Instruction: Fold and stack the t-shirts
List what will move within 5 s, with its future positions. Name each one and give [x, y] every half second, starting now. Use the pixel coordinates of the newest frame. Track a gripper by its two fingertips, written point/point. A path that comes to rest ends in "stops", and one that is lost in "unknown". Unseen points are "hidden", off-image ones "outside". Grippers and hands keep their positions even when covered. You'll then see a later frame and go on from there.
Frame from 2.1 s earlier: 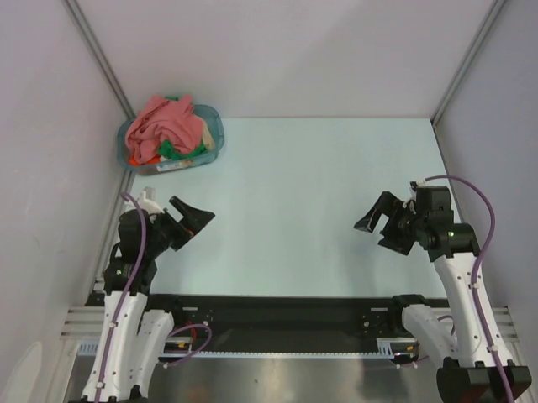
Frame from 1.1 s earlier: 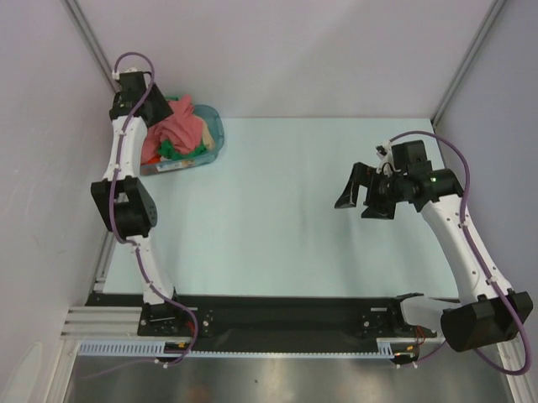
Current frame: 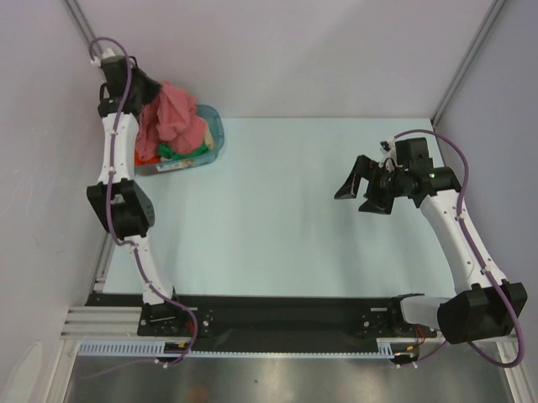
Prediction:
pink t-shirt: [168, 121] [178, 63] [233, 138] [269, 177] [271, 190] [271, 189] [282, 193] [299, 207] [286, 209] stops
robot's left gripper: [161, 84]/[161, 84] outside [217, 43]/[217, 43] [239, 143]/[262, 135] [234, 215]/[252, 212] [246, 221]/[249, 220] [224, 189]/[224, 189] [189, 178]/[189, 178] [216, 136]/[240, 137] [211, 231]/[225, 231] [233, 245]/[238, 244]
robot's right gripper: [336, 196]/[359, 208] [337, 195]/[360, 207] [345, 190]/[368, 203] [322, 203]/[344, 214] [292, 197]/[307, 203] [299, 195]/[300, 195] [346, 165]/[346, 165] [383, 188]/[383, 188] [376, 174]/[392, 182] [325, 217]/[341, 217] [325, 217]/[336, 218]

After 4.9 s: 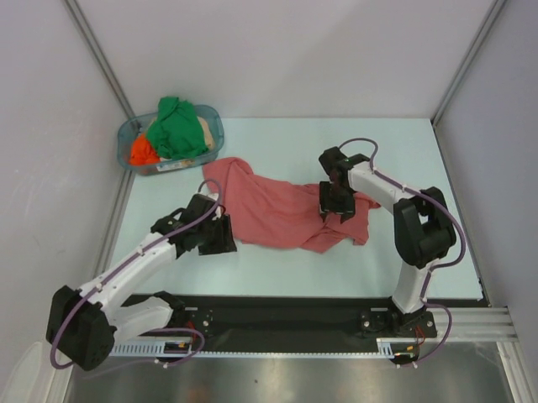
pink t-shirt: [286, 209] [286, 209] [286, 209] [286, 209] [295, 211] [305, 175] [320, 117] [340, 123] [350, 194] [333, 196] [326, 190]
robot's left gripper: [221, 250]/[235, 249] [239, 248]/[246, 247] [239, 244]/[248, 243] [246, 236]/[246, 236] [239, 220]/[239, 220] [231, 129]/[231, 129] [227, 49]/[227, 49] [208, 80]/[208, 80] [212, 128]/[212, 128] [242, 154]/[242, 154] [218, 144]/[242, 134]
robot's right gripper: [325, 221]/[340, 221] [324, 217]/[334, 218] [325, 215]/[334, 216] [329, 217]/[330, 217] [357, 201]/[357, 201] [427, 108]/[427, 108] [462, 27]/[462, 27] [521, 11]/[521, 11] [536, 18]/[536, 18] [408, 99]/[408, 99] [389, 89]/[399, 99]

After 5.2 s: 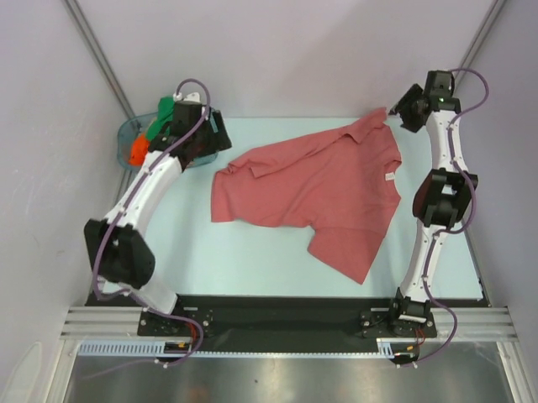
robot's left gripper: [207, 149]/[230, 143] [233, 205]/[245, 204] [233, 214]/[246, 212] [227, 240]/[243, 238] [207, 232]/[222, 225] [204, 246]/[215, 237] [204, 244]/[212, 237] [211, 235]/[211, 235] [211, 215]/[211, 215] [212, 209]/[212, 209] [213, 201]/[213, 201]
robot's right gripper: [389, 114]/[401, 125] [341, 197]/[350, 202] [353, 221]/[360, 225] [379, 241]/[387, 248] [368, 228]/[379, 235] [366, 232]/[377, 239] [369, 233]/[380, 241] [370, 236]/[381, 243] [370, 250]/[373, 252] [353, 243]/[357, 244] [370, 234]/[376, 239]

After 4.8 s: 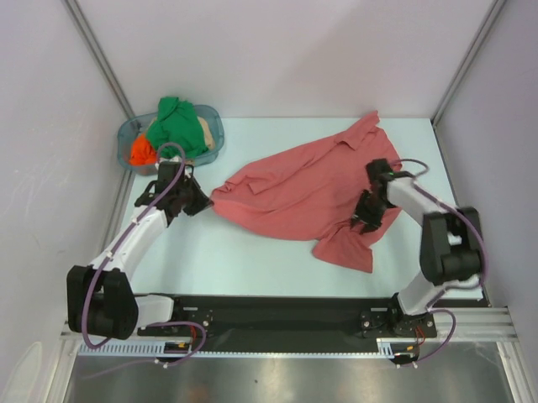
pink t-shirt: [324, 193] [324, 193] [324, 193] [324, 193] [324, 193] [324, 193] [324, 192] [314, 164] [329, 169] [351, 222] [324, 220]
robot's left gripper: [211, 203]/[211, 203] [215, 200]/[215, 200] [216, 200]/[216, 200] [216, 201]/[216, 201] [216, 202]/[216, 202] [217, 207]/[217, 207] [217, 206]/[217, 206] [208, 168]/[208, 168] [157, 77]/[157, 77] [147, 86]/[147, 86] [228, 107]/[228, 107]
robot's right gripper: [352, 228]/[361, 232] [370, 258]/[375, 262] [369, 266]/[375, 271] [369, 262]/[369, 262] [370, 262]/[376, 267] [367, 260]/[374, 266] [367, 264]/[367, 264] [427, 148]/[427, 148] outside outside [436, 114]/[436, 114]

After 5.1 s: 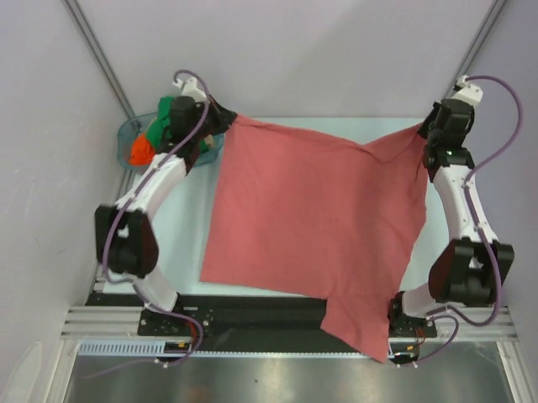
pink t-shirt: [319, 218] [321, 225] [321, 231] [320, 235] [320, 237] stops
robot's left gripper: [234, 114]/[234, 114] [251, 132]/[251, 132] [244, 147]/[244, 147] [237, 164]/[237, 164] [236, 174]/[236, 174] [234, 177]/[234, 177] [232, 179]/[232, 179] [232, 183]/[232, 183] [231, 185]/[231, 185] [219, 183]/[227, 181] [252, 158]/[260, 157]
robot's right gripper: [431, 120]/[431, 120] [409, 143]/[409, 143] [415, 163]/[415, 163] [412, 195]/[412, 195] [419, 200]/[419, 200] [416, 212]/[416, 212] [414, 217]/[414, 217] [413, 227]/[413, 227] [413, 228]/[413, 228] [414, 228]/[425, 236] [411, 182]/[424, 193]

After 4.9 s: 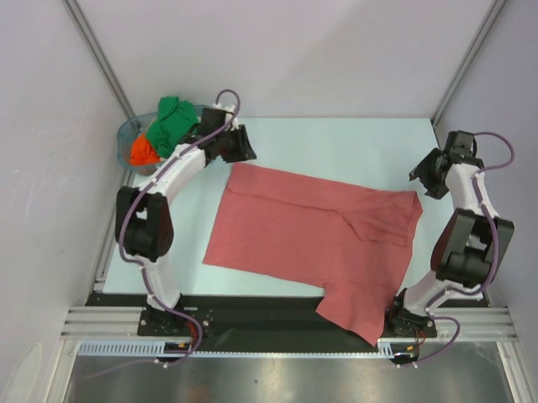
pink t-shirt: [320, 240] [320, 240] [320, 240] [320, 240] [320, 240] [320, 240] [320, 240] [321, 238] [325, 219] [330, 207] [330, 207]
robot's left gripper: [246, 158]/[254, 157] [255, 177]/[261, 174] [251, 180]/[257, 177] [236, 170]/[250, 167] [226, 169]/[239, 169] [228, 169]/[241, 169] [235, 167]/[243, 166] [241, 166]/[241, 166] [237, 154]/[237, 154] [230, 147]/[243, 144] [242, 149]/[256, 147]
robot's right gripper: [412, 180]/[426, 193] [408, 192]/[417, 200] [416, 196]/[417, 198] [417, 187]/[433, 200] [411, 194]/[423, 201] [412, 192]/[423, 199] [412, 195]/[423, 201] [414, 197]/[415, 198] [408, 172]/[408, 172] [408, 154]/[425, 162] [397, 172]/[405, 176]

